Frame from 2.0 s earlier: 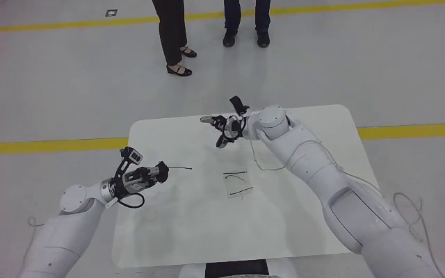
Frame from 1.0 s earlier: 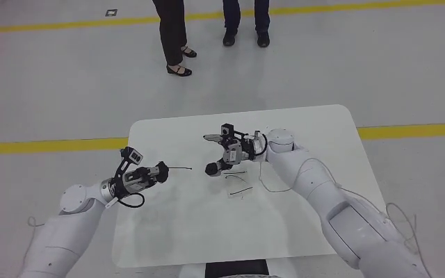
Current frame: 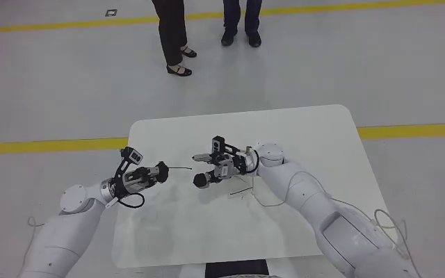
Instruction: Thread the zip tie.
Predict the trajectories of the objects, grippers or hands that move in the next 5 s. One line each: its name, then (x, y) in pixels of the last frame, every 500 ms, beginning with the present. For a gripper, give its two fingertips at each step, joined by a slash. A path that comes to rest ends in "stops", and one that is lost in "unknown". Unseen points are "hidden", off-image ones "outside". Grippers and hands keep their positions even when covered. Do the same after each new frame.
black zip tie: (177, 167) (177, 167) (177, 167) (177, 168) (177, 168) (179, 168) (177, 171) (173, 174) (171, 177) stops
robot's left gripper: (168, 168)/(168, 168) (168, 168)/(168, 168) (168, 168)/(168, 168) (168, 168)/(168, 168) (168, 168)/(168, 168) (172, 172)/(164, 164) (174, 181)/(158, 165) (176, 184)/(160, 168) (179, 185)/(164, 170) (181, 183)/(175, 176) (180, 183)/(176, 178)
robot's right gripper: (195, 154)/(196, 185) (189, 169)/(189, 181) (189, 169)/(189, 177) (188, 168)/(188, 173) (188, 170)/(188, 170) (189, 168)/(189, 168) (187, 169)/(187, 170) (184, 174)/(185, 174) (180, 179)/(180, 179) stops

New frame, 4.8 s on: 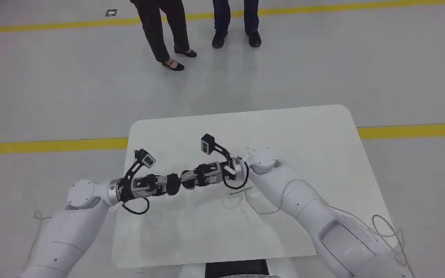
black zip tie: (170, 179) (170, 181) (169, 181) (169, 181) (167, 181) (163, 180) (151, 174) stops
robot's left gripper: (180, 183)/(176, 178) (179, 182)/(177, 179) (180, 181)/(178, 179) (180, 181)/(180, 180) (177, 180)/(177, 180) (175, 180)/(175, 180) (158, 171)/(158, 171) stops
robot's right gripper: (180, 179)/(180, 180) (181, 181)/(181, 181) (180, 181)/(181, 182) (180, 182)/(180, 183) (185, 168)/(189, 185) (193, 163)/(197, 183) (193, 163)/(197, 183) (188, 176)/(209, 184) (189, 190)/(217, 189) (207, 199)/(233, 179) (214, 198)/(236, 171)

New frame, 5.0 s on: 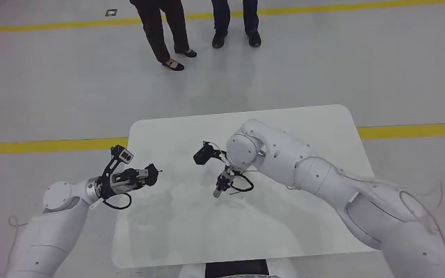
robot's right gripper: (214, 198)/(236, 171) (219, 197)/(239, 169) (219, 195)/(240, 167) (228, 191)/(240, 174) (233, 186)/(240, 177) (233, 184)/(239, 176) (234, 184)/(240, 176) (234, 178)/(236, 176) (236, 177)/(236, 176) (237, 174)/(237, 174) (239, 174)/(239, 174)

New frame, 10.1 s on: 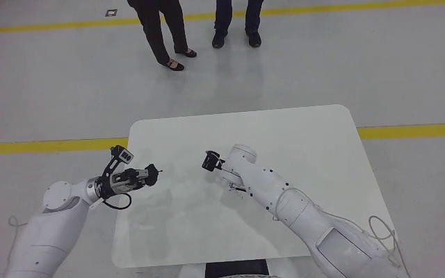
clear plastic bag with zip ties: (238, 183) (238, 181) (239, 177) (239, 174) stops
robot's right gripper: (237, 174)/(240, 168) (237, 178)/(240, 172) (235, 180)/(237, 174) (237, 183)/(240, 169) (233, 190)/(241, 159) (233, 187)/(241, 151) (237, 189)/(243, 153) (240, 183)/(247, 148) (241, 180)/(245, 159) (241, 183)/(245, 163) (242, 178)/(246, 157)

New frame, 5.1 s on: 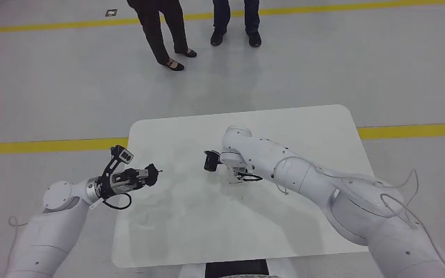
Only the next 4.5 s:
robot's right gripper: (241, 180)/(245, 158) (237, 188)/(242, 153) (238, 187)/(244, 150) (248, 187)/(252, 152) (253, 183)/(255, 159) (251, 186)/(253, 162) (249, 185)/(251, 162) (248, 185)/(250, 162) (248, 184)/(250, 163) (248, 182)/(250, 168)

